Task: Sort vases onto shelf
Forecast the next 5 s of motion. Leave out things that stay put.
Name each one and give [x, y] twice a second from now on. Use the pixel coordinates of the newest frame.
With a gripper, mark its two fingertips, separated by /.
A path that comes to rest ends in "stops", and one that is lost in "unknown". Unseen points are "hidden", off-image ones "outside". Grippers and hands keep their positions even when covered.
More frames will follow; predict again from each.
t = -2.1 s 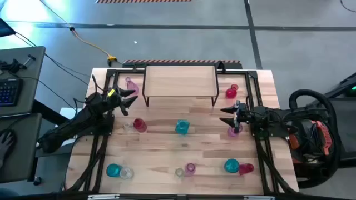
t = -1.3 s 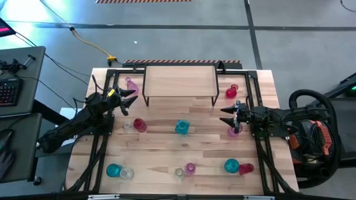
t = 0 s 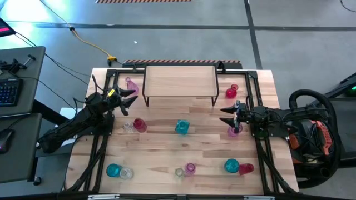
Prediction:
robot's right gripper: [219, 118]/[220, 111] [219, 118]/[220, 111] [219, 118]/[220, 111] [219, 118]/[220, 111] [219, 118]/[220, 111] [219, 118]/[220, 110] [222, 111]/[222, 106] [231, 100]/[229, 95] [219, 97]/[218, 92] [199, 101]/[201, 96] [185, 110]/[191, 106]

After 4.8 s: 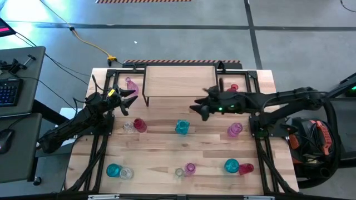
teal square glass vase: [182, 127] [182, 127] [182, 127] [182, 127] [182, 127] [183, 127] [184, 127] [185, 127] [186, 127] [186, 124] [185, 118]
robot's right gripper: [190, 107]/[194, 102] [182, 115]/[188, 111] [182, 122]/[189, 118] [183, 124]/[189, 120] [183, 125]/[189, 121] [182, 126]/[189, 121] [183, 125]/[187, 122] [185, 124]/[186, 123] [186, 124]/[186, 124] [186, 118]/[186, 118] [184, 115]/[185, 114]

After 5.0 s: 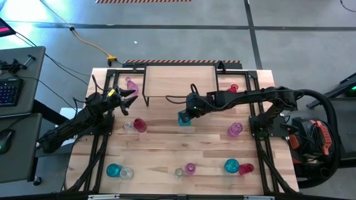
teal square glass vase: [185, 118] [190, 102] [195, 86] [204, 71] [209, 66] stops
robot's right gripper: [184, 115]/[185, 114] [187, 107]/[188, 107] [195, 82]/[195, 81] [205, 66]/[205, 65] [210, 60]/[211, 60] [210, 62]/[210, 62] [210, 61]/[210, 61] stops

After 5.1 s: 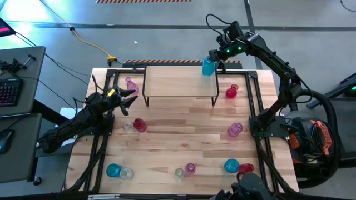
robot's right gripper: [209, 59]/[211, 59] [209, 58]/[210, 58] [209, 57]/[211, 57] [213, 55]/[214, 55] [221, 58]/[222, 57] [220, 79]/[221, 77] [219, 101]/[219, 100] [213, 116]/[214, 116] [227, 121]/[230, 121] [239, 123]/[241, 123] [240, 125]/[243, 125]

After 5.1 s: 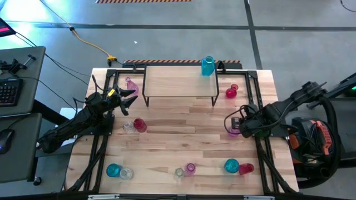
pink ribbed glass vase: [235, 129] [235, 129] [234, 130] [233, 130] [233, 130] [221, 116] [209, 103] [197, 89] [192, 71] [192, 68] [194, 68]
robot's right gripper: [240, 126]/[242, 126] [240, 125]/[242, 125] [239, 127]/[241, 127] [239, 127]/[240, 127] [238, 126]/[238, 126] [226, 114]/[226, 114] [214, 102]/[214, 102] [201, 84]/[201, 84] [196, 67]/[196, 67] [196, 63]/[196, 63] [197, 64]/[197, 64]

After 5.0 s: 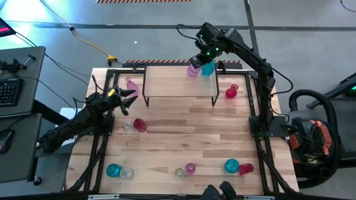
robot's right gripper: [197, 64]/[197, 64] [196, 64]/[196, 64] [196, 64]/[196, 64] [195, 63]/[196, 62] [193, 62]/[194, 61] [192, 60]/[193, 60] [193, 58]/[194, 58] [201, 57]/[202, 56] [211, 75]/[212, 74] [209, 104]/[210, 103] [200, 123]/[201, 122]

